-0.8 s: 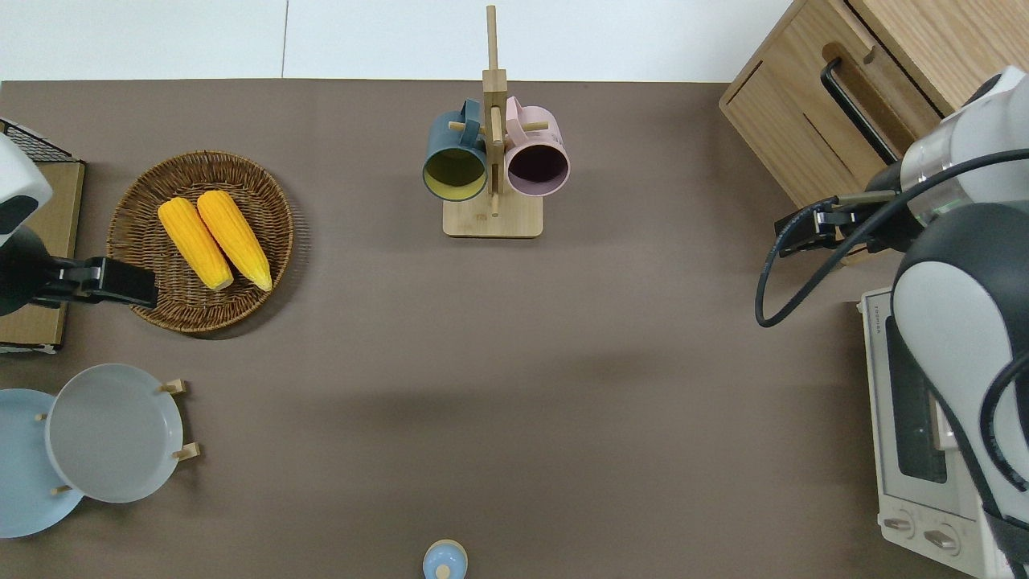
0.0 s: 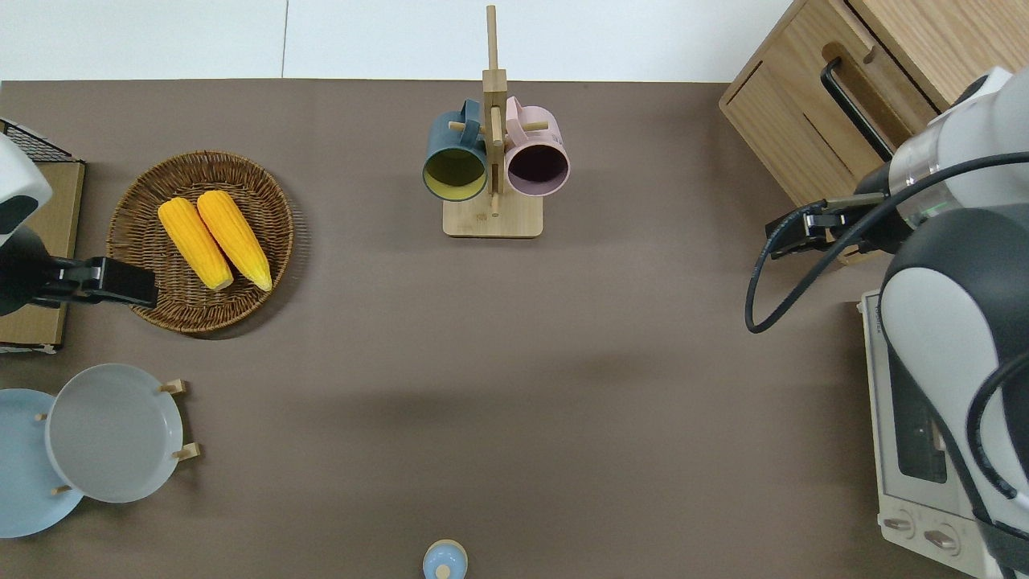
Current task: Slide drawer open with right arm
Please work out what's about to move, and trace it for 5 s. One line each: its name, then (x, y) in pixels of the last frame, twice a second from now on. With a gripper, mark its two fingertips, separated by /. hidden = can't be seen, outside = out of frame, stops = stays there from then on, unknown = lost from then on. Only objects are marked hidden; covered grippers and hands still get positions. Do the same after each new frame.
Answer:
wooden drawer with black handle: (961, 68) (961, 68) (961, 68) (961, 68) (961, 68) (961, 68) (961, 68) (961, 68) (961, 68) (944, 79) (902, 107)
right gripper: (767, 225)/(772, 244) (749, 236)/(754, 254) (731, 247)/(737, 263) (751, 217)/(753, 232) (797, 160)/(791, 173) (837, 120)/(827, 133) (871, 99)/(858, 116) (892, 87)/(878, 105) (885, 92)/(875, 106) (852, 108)/(846, 119) (792, 139)/(787, 149)

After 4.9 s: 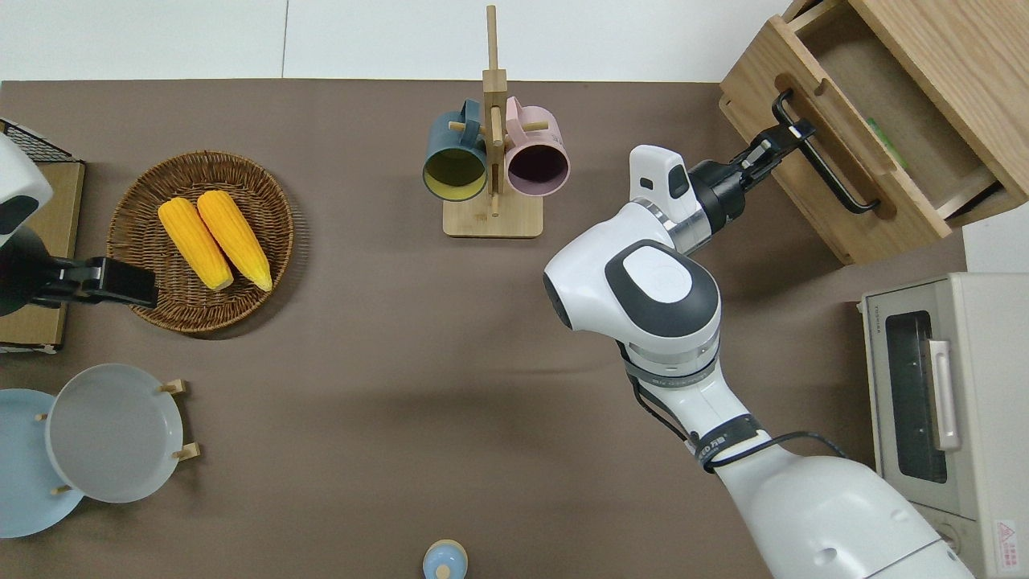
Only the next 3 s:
wooden drawer with black handle: (916, 97) (861, 134) (813, 168) stops
right gripper: (807, 129)/(802, 138) (750, 167)/(745, 178) (702, 200)/(697, 212) (708, 195)/(700, 212) (718, 204)/(709, 223) (731, 226)/(724, 244) (744, 247)/(738, 265)

